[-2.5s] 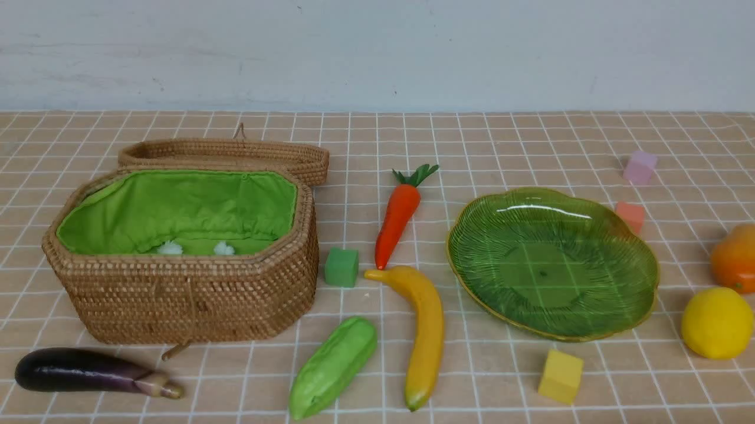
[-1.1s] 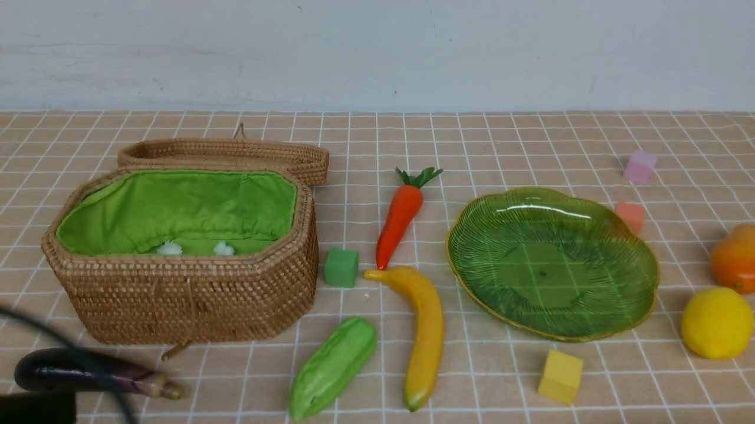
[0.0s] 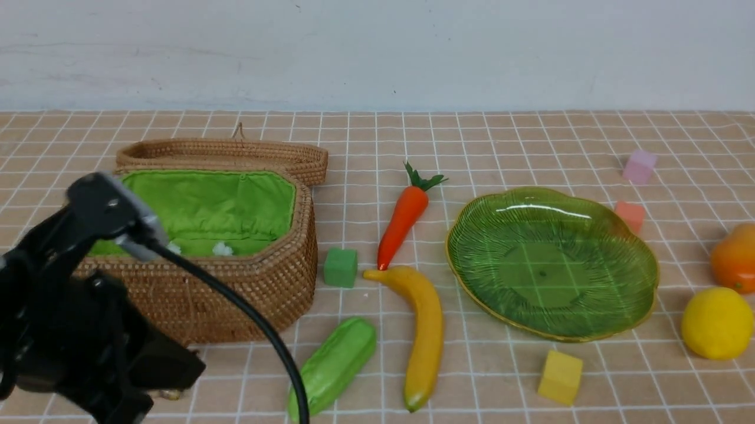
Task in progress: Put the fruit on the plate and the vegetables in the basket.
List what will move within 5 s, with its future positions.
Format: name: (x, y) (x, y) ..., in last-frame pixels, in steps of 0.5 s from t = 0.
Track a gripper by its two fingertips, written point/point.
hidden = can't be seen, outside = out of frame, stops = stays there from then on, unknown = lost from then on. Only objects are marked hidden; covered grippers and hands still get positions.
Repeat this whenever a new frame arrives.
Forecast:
purple eggplant: (94, 373) (86, 375) (78, 377) (64, 351) (109, 196) (170, 223) (195, 251) hidden hidden (208, 251) (208, 251)
green cucumber: (334, 366) (334, 366) (334, 366) (334, 366) (334, 366) (334, 366) (334, 366) (333, 367) (318, 328) (242, 176) (163, 225)
robot's left gripper: (192, 376)/(193, 376) (106, 363)/(106, 380) (115, 362)/(103, 413) (89, 385)/(83, 416) (134, 173)/(148, 203) (191, 161)/(206, 196) (288, 184)/(303, 196) (318, 352)/(351, 382) (321, 354)/(354, 380) (217, 142)/(238, 187) (167, 152)/(198, 212)

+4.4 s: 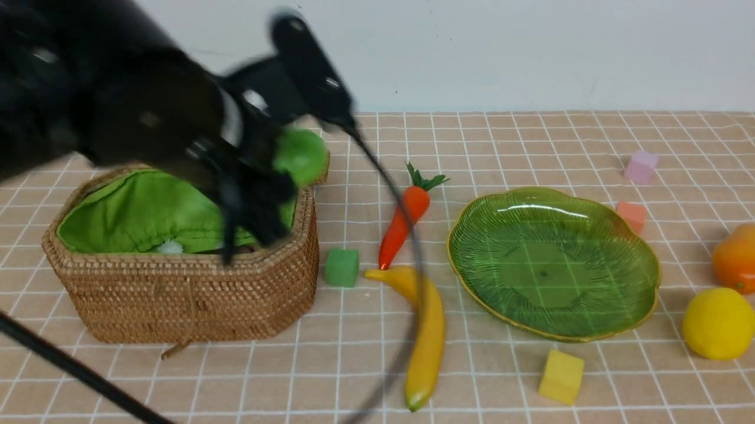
green cucumber: (262, 164) (163, 225) hidden hidden hidden hidden hidden hidden hidden hidden hidden
yellow banana: (422, 331) (422, 331) (422, 331) (422, 331) (426, 307) (540, 274) (594, 254) stops
orange carrot with green leaves: (405, 214) (405, 214) (405, 214) (405, 214) (407, 211) (407, 213) (407, 215) (407, 216) (408, 195) (329, 167) (235, 183)
robot's left gripper: (266, 178)/(293, 221) (168, 158)/(195, 214) (342, 257)/(359, 264) (399, 351)/(444, 372) (415, 302)/(445, 315) (567, 279)/(596, 295) (496, 220)/(548, 250) (394, 231)/(422, 244) (394, 242)/(409, 249) (319, 94)/(333, 111) (144, 198)/(147, 217)

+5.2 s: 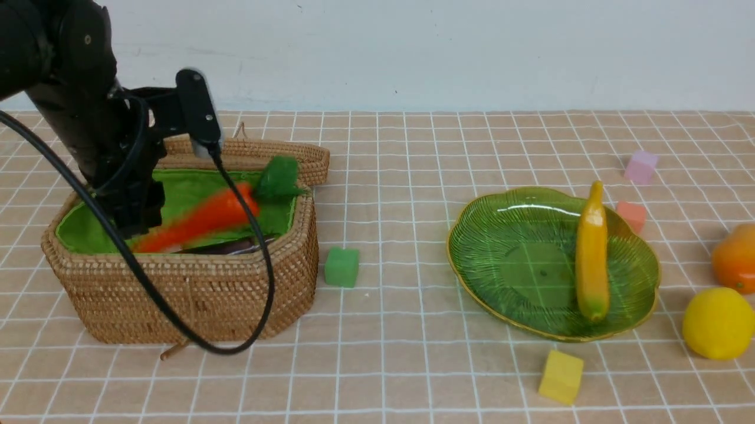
purple eggplant: (208, 251) (192, 250) stops
orange carrot with green leaves: (219, 212) (224, 236) stops
yellow lemon: (717, 323) (717, 323) (717, 323) (716, 321) (715, 320) (667, 298) (547, 245) (526, 266) (504, 273) (506, 271) (513, 269)
orange mango: (740, 259) (740, 259) (740, 259) (740, 259) (740, 259) (740, 259) (740, 259) (740, 259) (739, 258) (706, 250) (575, 226)
robot's left gripper: (145, 188)/(152, 222) (201, 165)/(217, 174) (298, 395)/(298, 395) (275, 376)/(275, 376) (275, 375)/(275, 375) (276, 371)/(276, 371) (280, 355)/(280, 355) (281, 348)/(281, 348) (282, 347)/(282, 347) (282, 346)/(282, 347) (277, 359)/(278, 360)
robot's right gripper: outside outside (710, 282)/(738, 278) outside (680, 308)/(744, 332) (676, 309)/(737, 333) (509, 244)/(556, 243) (641, 195)/(697, 201) (728, 238)/outside (701, 244)/(748, 265) (537, 237)/(580, 236)

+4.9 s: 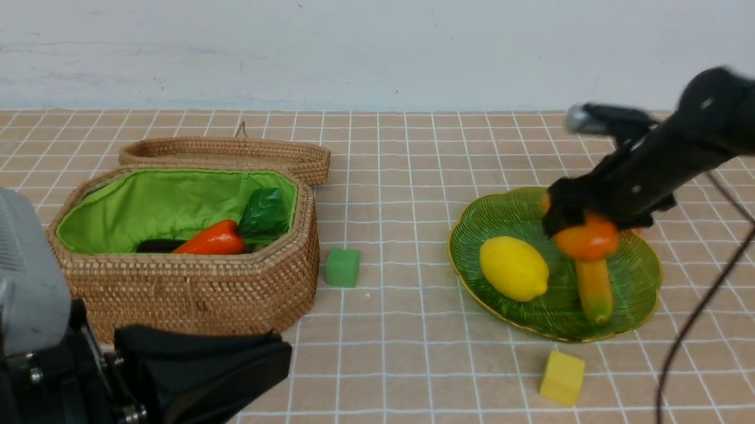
orange mango: (580, 226) (553, 225) (551, 227) stops
robot's left gripper: (279, 355)/(280, 356) (263, 361)/(263, 361) outside outside outside outside outside (52, 363)/(52, 363) outside stops
robot's right gripper: (549, 226)/(591, 227) (580, 186)/(630, 184) outside outside outside outside stops

